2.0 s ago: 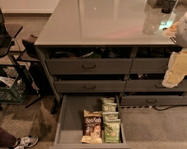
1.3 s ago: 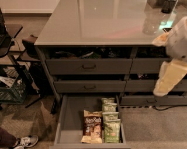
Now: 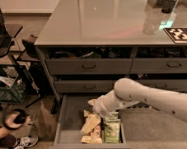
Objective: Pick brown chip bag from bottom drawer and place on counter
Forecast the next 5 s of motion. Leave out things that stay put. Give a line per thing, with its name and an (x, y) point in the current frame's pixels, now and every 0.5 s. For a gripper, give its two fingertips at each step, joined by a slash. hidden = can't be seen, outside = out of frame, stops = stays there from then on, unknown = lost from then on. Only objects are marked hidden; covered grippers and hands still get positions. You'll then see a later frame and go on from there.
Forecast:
robot gripper: (82, 133)/(88, 102) (77, 126)/(86, 100) (76, 126)/(86, 101) (84, 119)/(92, 92) (90, 108)/(96, 82) (95, 99)/(101, 76) (93, 102)/(99, 79) (89, 113)/(97, 93) (86, 121)/(95, 103) (84, 127)/(95, 110) (84, 132)/(94, 116)

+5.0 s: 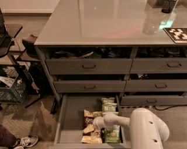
brown chip bag: (92, 127) (92, 127) (92, 127) (92, 127) (92, 127) (92, 127) (92, 127) (92, 128) (92, 127) (90, 125) (85, 119)
robot gripper: (84, 132)/(94, 116) (83, 131)/(93, 115) (83, 131)/(93, 115) (84, 132)/(93, 115) (85, 134)/(94, 117) (85, 134)/(94, 118) (85, 134)/(94, 119) (86, 132)/(91, 123) (86, 131)/(90, 125) (85, 128)/(88, 123) (81, 121)/(83, 117)

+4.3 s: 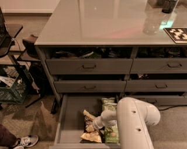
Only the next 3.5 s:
brown chip bag: (92, 127) (87, 121) (82, 115) (79, 110) (80, 110) (89, 102) (98, 94) (104, 88)
robot gripper: (87, 130)/(89, 125) (82, 123)/(85, 119) (78, 116)/(80, 112) (75, 111)/(77, 108) (76, 111)/(78, 107) (85, 103)/(86, 98) (93, 94)/(95, 90) (99, 89)/(101, 84)

